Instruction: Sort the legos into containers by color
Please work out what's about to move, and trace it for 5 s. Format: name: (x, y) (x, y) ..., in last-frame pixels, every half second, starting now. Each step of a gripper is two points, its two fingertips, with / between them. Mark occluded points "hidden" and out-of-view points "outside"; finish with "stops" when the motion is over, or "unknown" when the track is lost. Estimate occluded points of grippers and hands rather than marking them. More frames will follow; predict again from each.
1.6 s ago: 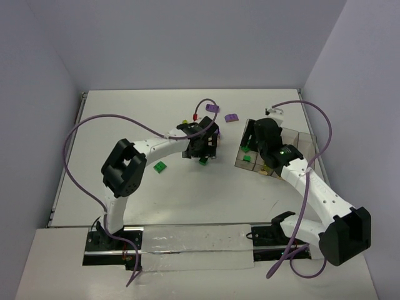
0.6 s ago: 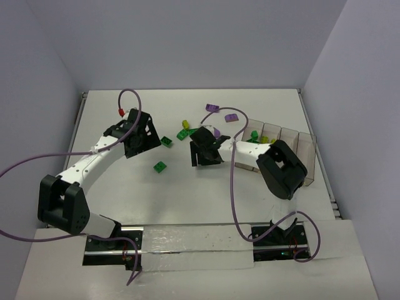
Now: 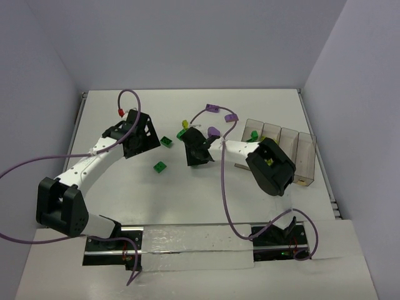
green lego brick: (160, 167) (160, 167) (160, 167) (160, 167) (160, 167) (162, 168) (168, 168) (187, 166) (197, 166) (198, 166) hidden
robot's left gripper: (136, 153)/(156, 145) (132, 149)/(153, 142) (134, 149)/(155, 142) (137, 155)/(157, 148) (142, 164)/(161, 159) (157, 166)/(174, 164) (169, 167)/(172, 166) (185, 166)/(191, 166) (193, 165)/(207, 165) (182, 147)/(200, 145) (136, 137)/(153, 128)
robot's right gripper: (191, 163)/(197, 162) (229, 132)/(236, 134) (252, 132)/(259, 135) (247, 124)/(263, 130) (248, 122)/(264, 128) (247, 126)/(264, 132) (248, 126)/(264, 132) (250, 127)/(267, 133) (252, 133)/(269, 140) (229, 144)/(247, 147) (197, 169)/(213, 168)

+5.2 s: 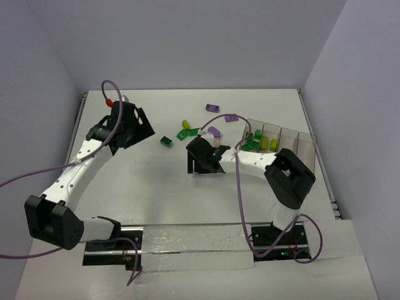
dark green lego brick: (166, 142) (166, 142) (166, 142) (166, 142) (166, 142) (166, 142) (166, 142) (166, 142) hidden (249, 142) (252, 151)
robot's left gripper: (136, 140)/(153, 132) (137, 144)/(154, 135) (137, 145)/(154, 136) (140, 150)/(158, 141) (146, 146)/(163, 136) (155, 147)/(167, 135) (163, 147)/(169, 139) (172, 142)/(177, 138) (227, 138)/(234, 136) (246, 147)/(252, 145) (242, 148)/(255, 146)
robot's right gripper: (191, 169)/(206, 169) (195, 166)/(201, 166) (240, 129)/(247, 131) (254, 134)/(260, 137) (245, 126)/(260, 131) (222, 122)/(239, 123) (226, 122)/(244, 123) (231, 120)/(250, 122) (261, 114)/(280, 121) (264, 115)/(282, 124) (263, 117)/(281, 125)

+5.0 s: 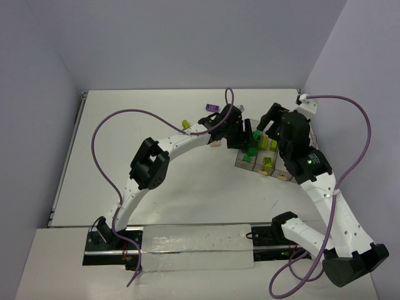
green lego brick: hidden (182, 134) (182, 134) (182, 134) (181, 134) (192, 127) (237, 140) (243, 154) stops
robot's left gripper: (243, 148)/(256, 145) (212, 137)/(226, 134) (179, 132)/(196, 132) (176, 136)/(190, 139) (178, 133)/(184, 135) (190, 123)/(196, 123) (236, 139)/(242, 139) (239, 142)/(252, 143) (224, 138)/(236, 139) (194, 128)/(210, 129) (193, 124)/(208, 126)
robot's right gripper: (263, 116)/(281, 125) (258, 118)/(276, 125) (250, 122)/(268, 128) (250, 123)/(267, 130) (250, 124)/(267, 130) (252, 122)/(269, 129) (264, 119)/(282, 127) (264, 121)/(282, 129) (263, 121)/(281, 129) stops

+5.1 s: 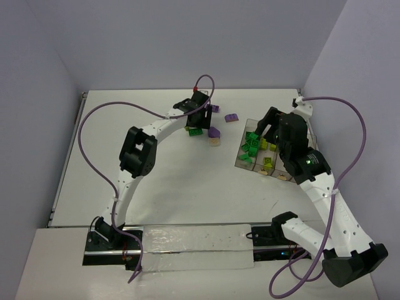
long green lego brick: (196, 132) (195, 133) (195, 134) (209, 123) (230, 125) (243, 146) (244, 150) stops
robot's left gripper: (191, 125)/(206, 127) (191, 131)/(203, 133) (194, 134)/(200, 134) (200, 118)/(206, 118) (240, 129)/(245, 129) (243, 143)/(249, 143) (239, 139)/(254, 139) (169, 125)/(184, 120) (147, 133)/(162, 126) (147, 144)/(162, 137) (147, 146)/(162, 140)
robot's right gripper: (260, 122)/(278, 129) (258, 122)/(275, 129) (257, 122)/(275, 129) (258, 122)/(275, 129) (262, 121)/(280, 129) (263, 122)/(280, 129) (262, 122)/(280, 130) (247, 115)/(265, 121) (219, 109)/(234, 111) (209, 130)/(224, 128) (209, 136)/(217, 134)

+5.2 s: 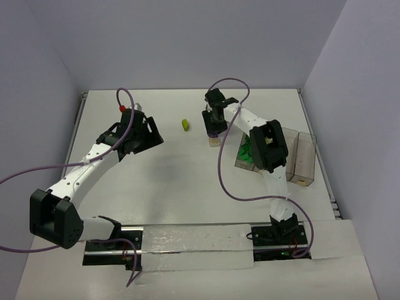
rounded purple lego piece: (213, 132) hidden hidden hidden (285, 150) (284, 149) hidden (284, 149) stops
robot's right gripper: (210, 135)/(218, 133) (235, 111)/(245, 113) (286, 136)/(293, 143) (287, 141)/(294, 148) (283, 140)/(296, 152) (241, 108)/(258, 113) (215, 111)/(231, 111) (212, 102)/(225, 105) (209, 102)/(220, 106) stops

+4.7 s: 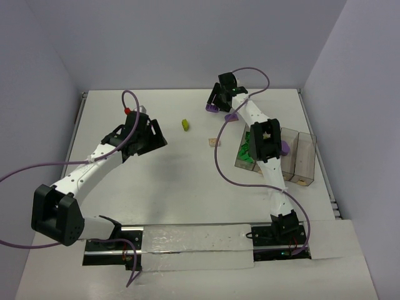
rectangular purple lego brick: (212, 108) (212, 108) (211, 107) (211, 107) (211, 108) (213, 114) (216, 122) stops
robot's right gripper: (209, 104)/(220, 109) (210, 104)/(220, 109) (211, 104)/(217, 107) (211, 104)/(215, 106) (213, 107)/(214, 107) (216, 113)/(216, 113) (218, 115)/(218, 115) (210, 112)/(221, 116) (207, 115)/(220, 121) (207, 118)/(219, 123) (211, 120)/(217, 121)

